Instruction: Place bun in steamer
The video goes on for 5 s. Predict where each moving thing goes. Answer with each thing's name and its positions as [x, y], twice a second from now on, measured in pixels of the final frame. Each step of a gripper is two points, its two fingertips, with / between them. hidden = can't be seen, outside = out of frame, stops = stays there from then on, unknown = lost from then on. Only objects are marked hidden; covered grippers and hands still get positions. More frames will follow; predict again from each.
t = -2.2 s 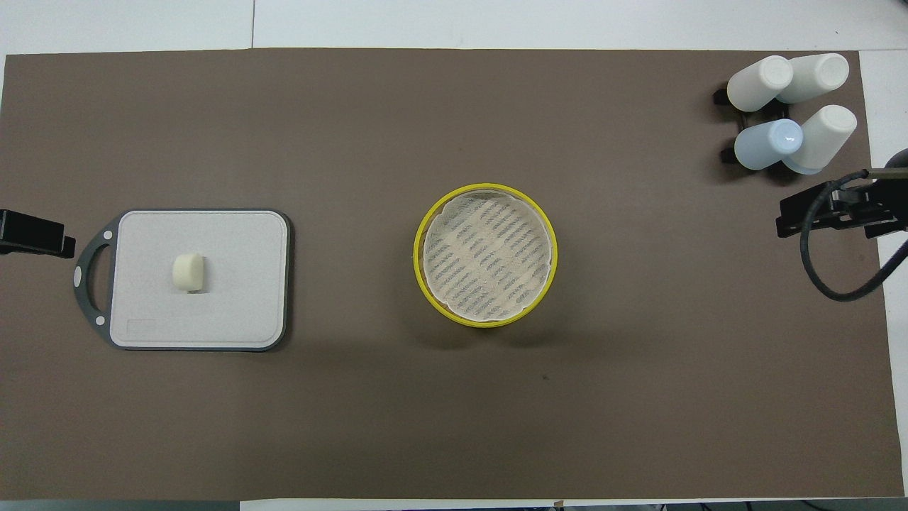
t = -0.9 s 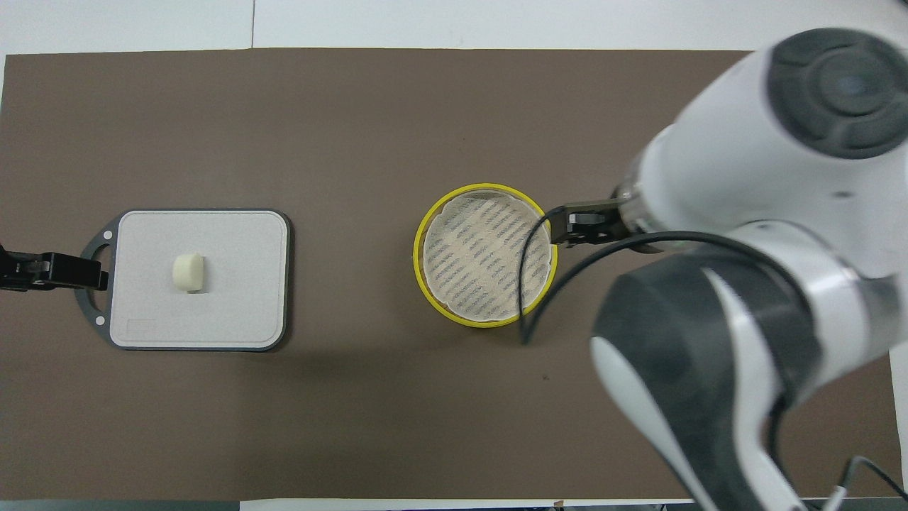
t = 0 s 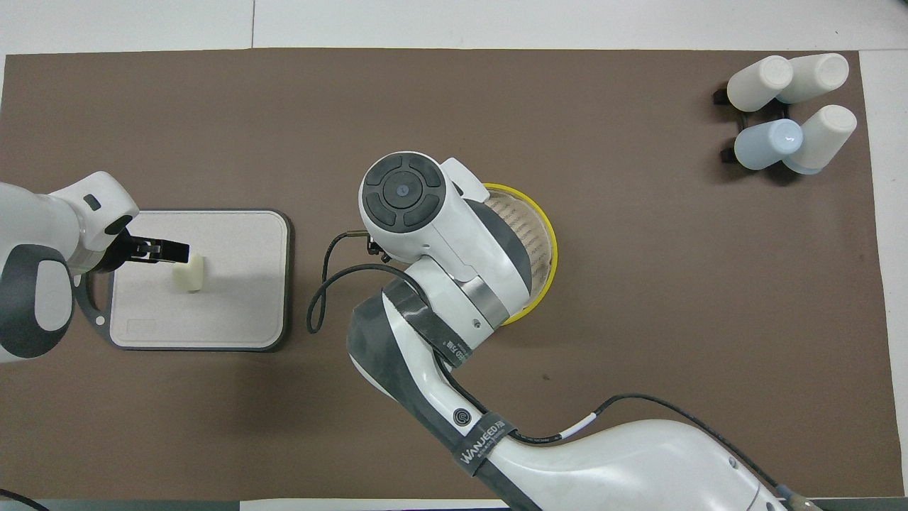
small white bun: [189, 273] [189, 273] [189, 273] [188, 274] [206, 263] [244, 237] [357, 230] hidden hidden hidden [482, 280]
yellow-rimmed woven steamer lid: [485, 254] [485, 254] [486, 254] [487, 258] [548, 247] [669, 217] [729, 222] [744, 219] [740, 217] [738, 214] hidden
robot's left gripper: [181, 254]/[126, 252] [192, 259]/[141, 256] [203, 260]/[152, 258] [206, 262]/[169, 260] [194, 260]/[181, 260] [237, 223]/[223, 226] [411, 224]/[397, 229] [483, 261]/[468, 264] [485, 264]/[465, 268] [477, 243]/[425, 257] [285, 206]/[220, 225]
robot's right gripper: [455, 251]/[399, 251] [454, 265]/[401, 265] [441, 270]/[416, 271] [424, 271]/[415, 270] [432, 268]/[427, 268] [584, 224]/[578, 224] [662, 241]/[657, 242] [670, 240]/[664, 241] [667, 240]/[661, 241] [661, 233]/[655, 234] [525, 233]/[519, 234]

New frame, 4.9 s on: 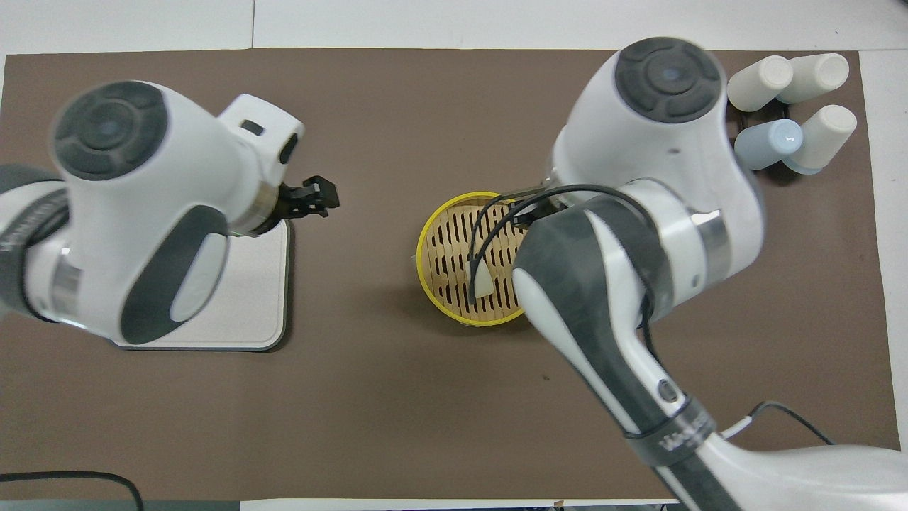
yellow-rimmed woven steamer lid: hidden [526, 242] [498, 250] [488, 256] stops
robot's left gripper: [323, 208]/[260, 228] [139, 219]/[67, 228] [113, 238]/[37, 245] [122, 243]/[47, 250] [126, 233]/[53, 240] [121, 223]/[47, 230] [125, 218]/[51, 224] [126, 212]/[53, 218] [119, 207]/[44, 213] [112, 207]/[37, 211] [108, 207]/[31, 211]
robot's right gripper: [555, 225]/[550, 226] [437, 258]/[431, 258] [429, 258]/[423, 258] [419, 266]/[414, 266] [420, 265]/[415, 265] [420, 260]/[415, 260] [425, 261]/[410, 262] [447, 259]/[393, 262] [534, 233]/[473, 228] [788, 226]/[713, 214] [825, 251]/[745, 242]

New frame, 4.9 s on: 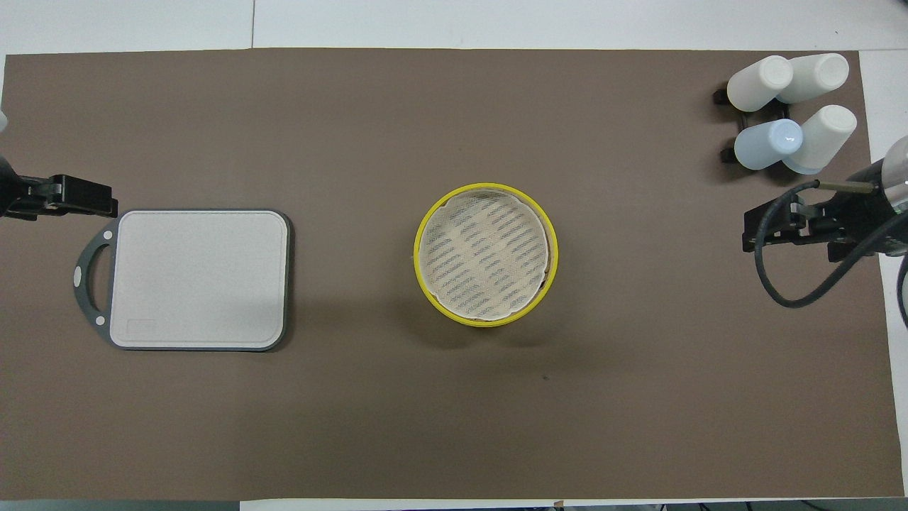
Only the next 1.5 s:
robot's right gripper: [828, 252]/[748, 243] [823, 243]/[744, 234] [824, 231]/[745, 223] [851, 226]/[772, 216]

